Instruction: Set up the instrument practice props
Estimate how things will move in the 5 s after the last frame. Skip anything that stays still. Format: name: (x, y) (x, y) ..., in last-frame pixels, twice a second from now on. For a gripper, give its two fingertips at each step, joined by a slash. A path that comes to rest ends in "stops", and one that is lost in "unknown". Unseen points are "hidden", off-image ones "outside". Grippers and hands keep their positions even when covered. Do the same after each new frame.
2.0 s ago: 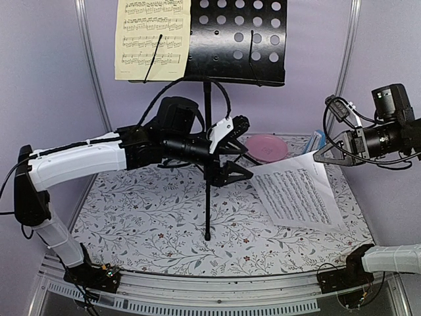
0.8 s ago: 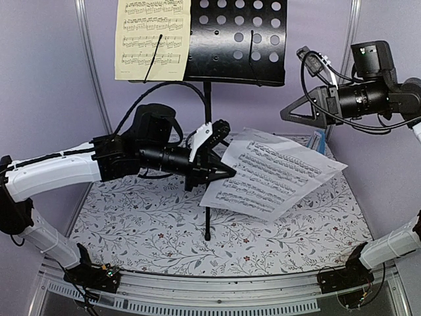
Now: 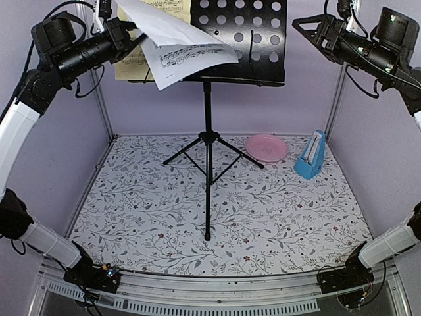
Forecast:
white sheet music: (178, 45) (187, 45) (187, 36) (189, 35) (194, 34) (200, 30) (217, 28) (235, 25) (243, 27) (249, 30) (257, 35)
robot's left gripper: (153, 28)/(153, 28) (158, 50)/(158, 50) (159, 35)/(159, 35) (162, 32)/(162, 32) (167, 31)/(167, 31) (170, 25)/(170, 25) (194, 31)/(194, 31) (209, 22)/(209, 22) (217, 25)/(218, 26) (213, 24)/(220, 27) (205, 27)/(215, 30)
robot's right gripper: (295, 23)/(306, 33) (288, 29)/(297, 37) (264, 42)/(273, 51) (253, 44)/(260, 53) (247, 49)/(252, 54) (248, 48)/(248, 48) (241, 48)/(242, 48) (237, 49)/(238, 50) (235, 48)/(239, 51) (245, 32)/(255, 39) (287, 15)/(296, 25)

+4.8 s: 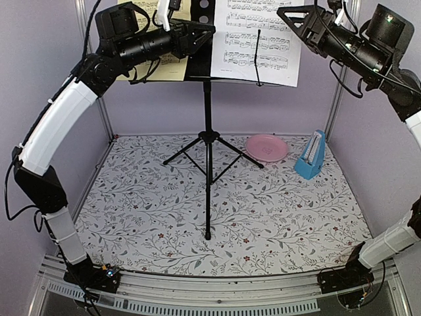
white sheet music: (257, 35) (257, 35) (257, 35) (257, 35) (257, 34) (254, 31) (252, 32) (245, 32) (241, 30) stops
robot's left gripper: (206, 27)/(214, 30) (205, 27)/(217, 30) (203, 32)/(219, 35) (199, 34)/(216, 35) (207, 36)/(225, 38) (216, 34)/(228, 35) (220, 32)/(220, 32) (211, 31)/(211, 31) (208, 28)/(208, 28) (200, 26)/(212, 28) (182, 25)/(199, 27)
robot's right gripper: (278, 12)/(288, 21) (305, 28)/(315, 38) (306, 42)/(317, 51) (299, 44)/(307, 51) (294, 48)/(298, 51) (288, 49)/(290, 51) (289, 45)/(290, 46) (287, 43)/(288, 44) (285, 42)/(286, 42) (282, 39)/(287, 43) (286, 34)/(297, 42)

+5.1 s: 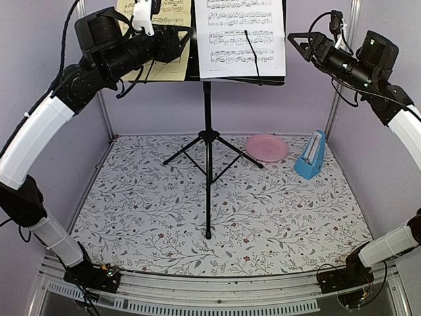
black music stand: (208, 99) (208, 99) (208, 99) (208, 99) (208, 99) (208, 99) (208, 99) (208, 99) (208, 99) (211, 97) (211, 91)
yellow sheet music: (153, 35) (153, 35) (153, 35) (153, 35) (153, 35) (153, 35) (153, 35) (153, 35) (153, 35) (158, 34) (160, 31)
robot's left gripper: (176, 30)/(192, 31) (167, 53)/(178, 54) (175, 69)/(179, 70) (185, 73)/(189, 73) (179, 54)/(198, 57) (164, 87)/(185, 94) (180, 172)/(195, 180) (192, 211)/(201, 215) (204, 218)/(211, 221) (210, 214)/(213, 215) (210, 205)/(213, 205)
robot's right gripper: (289, 37)/(301, 46) (289, 52)/(301, 60) (291, 54)/(301, 61) (291, 53)/(301, 61) (292, 46)/(305, 56) (327, 70)/(340, 86) (311, 132)/(322, 146) (284, 158)/(294, 168) (273, 165)/(282, 173) (269, 160)/(277, 167) (269, 159)/(278, 166)

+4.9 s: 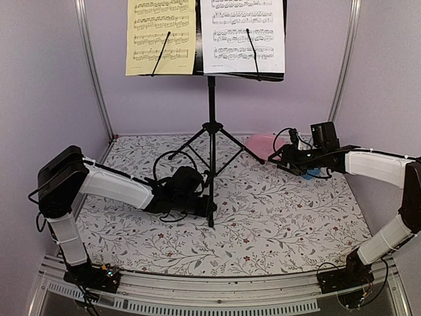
white sheet music: (242, 29) (228, 26) (220, 25) stops
black music stand: (212, 92) (202, 85) (195, 82) stops
yellow sheet music: (161, 32) (155, 29) (149, 28) stops
blue metronome: (310, 157) (310, 157) (310, 157) (310, 157) (310, 157) (310, 157) (311, 157) (301, 162) (273, 176) (242, 197) (234, 210)
robot's left gripper: (211, 206)/(214, 207) (198, 194)/(201, 194) (189, 188)/(195, 189) (174, 176)/(189, 177) (157, 172)/(176, 171) (151, 169)/(171, 168) (148, 166)/(168, 165) (150, 162)/(170, 164) (188, 181)/(203, 193) (207, 212)/(217, 228) (207, 222)/(217, 240)
robot's right gripper: (269, 159)/(278, 166) (269, 156)/(278, 162) (276, 148)/(287, 156) (309, 118)/(326, 131) (313, 124)/(333, 138) (306, 130)/(325, 142) (312, 137)/(326, 146) (311, 143)/(323, 149) (274, 157)/(285, 158) (249, 177)/(258, 175) (245, 188)/(251, 185)

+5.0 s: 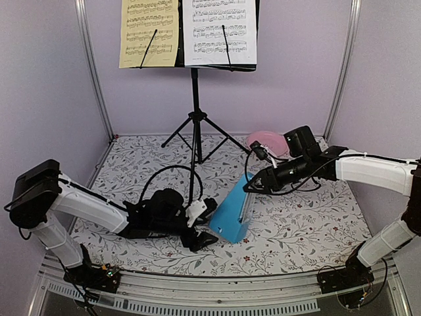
blue metronome: (234, 211) (232, 216) (233, 212) (237, 205) (243, 189) (234, 194) (234, 194) (234, 194) (233, 194) (226, 196) (221, 198)
robot's left gripper: (208, 222)/(217, 241) (210, 224)/(220, 241) (211, 225)/(220, 241) (198, 213)/(211, 230) (190, 202)/(208, 216) (192, 198)/(210, 211) (196, 200)/(209, 210) (197, 186)/(206, 190) (197, 185)/(205, 189) (188, 180)/(202, 186) (187, 182)/(208, 193)
robot's right gripper: (245, 189)/(250, 185) (242, 193)/(247, 190) (242, 194)/(247, 190) (244, 184)/(252, 180) (243, 171)/(256, 168) (225, 172)/(246, 167) (247, 140)/(268, 140) (260, 182)/(270, 184) (248, 191)/(255, 192) (235, 213)/(242, 213) (234, 210)/(241, 210)

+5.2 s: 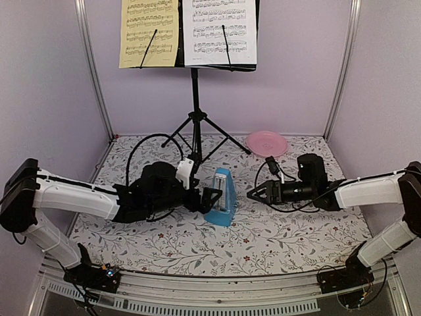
blue metronome: (221, 198) (220, 197) (219, 197) (218, 198) (228, 184) (232, 177) (231, 173) (227, 167) (223, 159) stops
robot's left gripper: (199, 182)/(221, 193) (210, 176)/(235, 183) (215, 180)/(232, 185) (212, 181)/(228, 187) (224, 158)/(239, 171) (228, 154)/(241, 169) (228, 151)/(241, 167) (220, 144)/(235, 158) (216, 136)/(233, 148) stops
robot's right gripper: (247, 196)/(255, 197) (257, 190)/(269, 192) (261, 192)/(273, 193) (259, 197)/(268, 197) (260, 192)/(265, 189) (250, 191)/(255, 186) (247, 192)/(250, 188) (245, 188)/(252, 184) (236, 184)/(244, 181) (231, 175)/(240, 173) (234, 176)/(239, 174)

